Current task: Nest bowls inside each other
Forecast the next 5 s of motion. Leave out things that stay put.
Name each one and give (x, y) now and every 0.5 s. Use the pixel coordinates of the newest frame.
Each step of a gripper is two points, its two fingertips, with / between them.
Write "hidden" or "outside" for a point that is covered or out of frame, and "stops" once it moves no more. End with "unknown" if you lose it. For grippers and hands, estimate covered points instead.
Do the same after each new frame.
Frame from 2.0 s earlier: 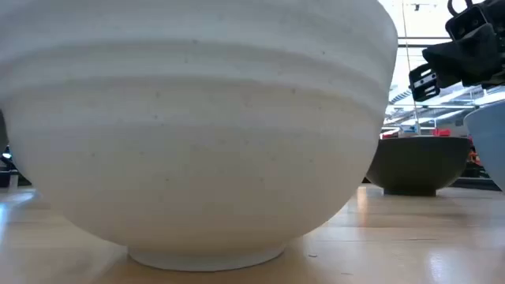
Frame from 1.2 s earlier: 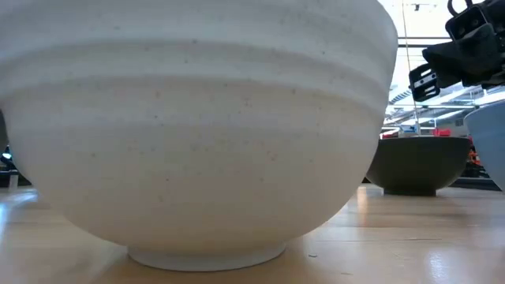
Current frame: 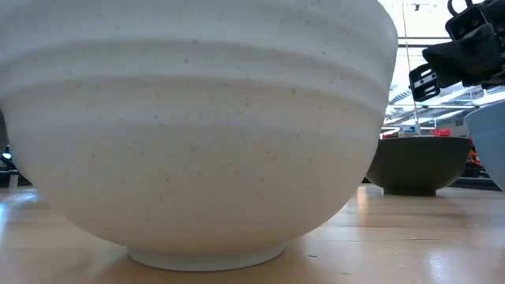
dark olive bowl: (417, 164) (417, 164) (417, 164) (417, 164) (417, 164) (417, 164) (417, 164) (417, 164) (417, 164) (413, 164) (404, 165)
black robot gripper: (423, 52)/(411, 85) (423, 52)/(411, 85) (405, 33)/(411, 85) (410, 64)/(416, 98) (415, 95)/(420, 111) (421, 126)/(425, 125) (421, 133)/(427, 133) (413, 148)/(419, 147) (416, 161)/(421, 160) (413, 165)/(419, 164) (409, 162)/(414, 161)

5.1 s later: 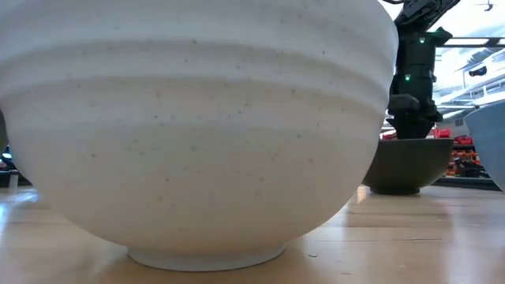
dark olive bowl: (402, 165) (371, 144) hidden hidden hidden hidden hidden hidden hidden hidden hidden
black robot gripper: (408, 162)/(413, 161) (384, 142)/(389, 142) outside outside outside outside outside outside outside outside outside

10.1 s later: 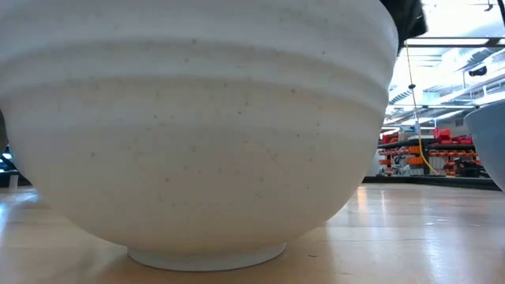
blue ribbed bowl: (492, 144) (492, 144) (492, 144) (492, 144) (492, 144) (494, 137) (498, 123) (493, 132) (491, 130) (488, 129) (486, 136)
black robot gripper: (383, 65)/(391, 63) (456, 56)/(466, 55) outside outside outside outside outside outside outside outside outside

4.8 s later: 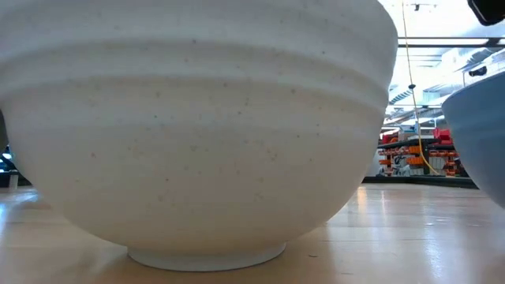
blue ribbed bowl: (486, 136) (486, 136) (486, 136) (487, 136) (486, 139) (474, 149) (448, 113) (366, 24) hidden hidden hidden
black robot gripper: outside outside outside outside outside (497, 134)/(503, 134) (475, 99)/(486, 99) outside outside outside outside

